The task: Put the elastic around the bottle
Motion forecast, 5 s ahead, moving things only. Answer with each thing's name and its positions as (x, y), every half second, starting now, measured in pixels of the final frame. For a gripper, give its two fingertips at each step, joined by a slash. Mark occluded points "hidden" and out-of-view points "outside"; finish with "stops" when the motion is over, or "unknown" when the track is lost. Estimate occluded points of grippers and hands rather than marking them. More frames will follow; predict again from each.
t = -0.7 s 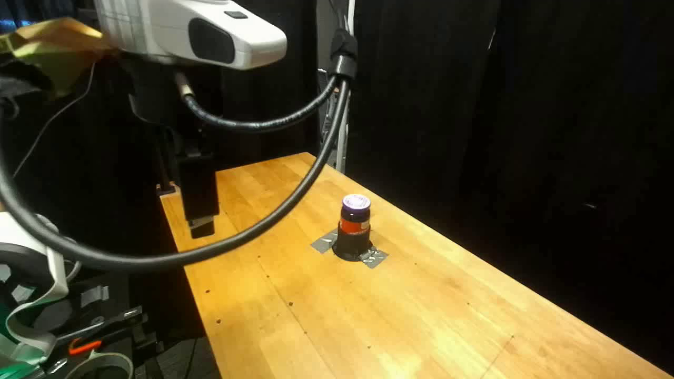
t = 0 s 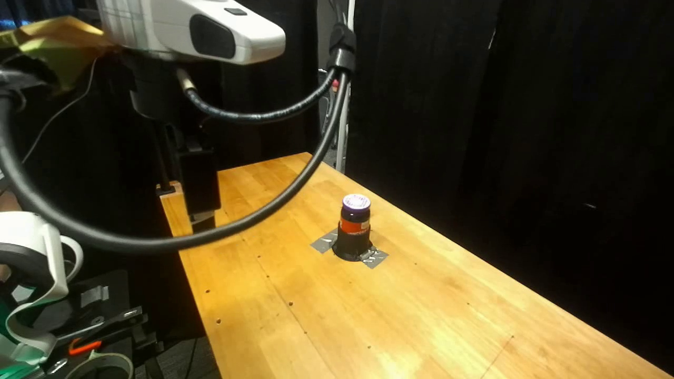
rubber band: (201, 216) (224, 163) (267, 150) (312, 166) (339, 178) (356, 190) (366, 199) (359, 208) (351, 210) (351, 216) (352, 223)
gripper: (205, 229)/(193, 186) (229, 162)/(207, 145) (283, 159)/(262, 150) (328, 179)/(306, 167) (351, 192)/(330, 178) (369, 204)/(347, 190) (380, 213)/(358, 198) (369, 223)/(348, 205) (361, 227)/(341, 205) (342, 240)/(324, 215) (348, 238)/(329, 214)

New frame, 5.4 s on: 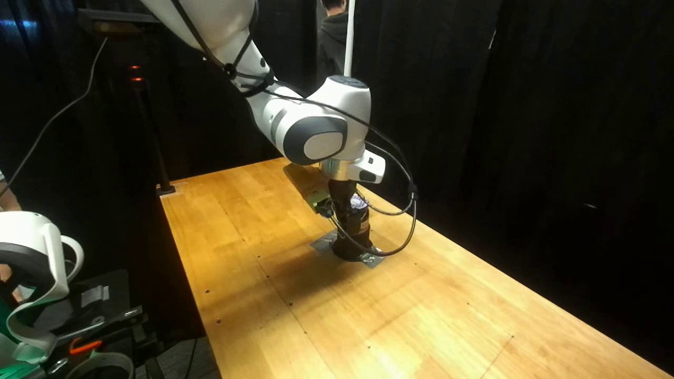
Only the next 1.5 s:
rubber band: (355, 226) (347, 219) (354, 215) (354, 213)
gripper: (344, 238)/(325, 216) (334, 230)/(324, 218) (319, 205)/(319, 205) (324, 197)/(324, 197)

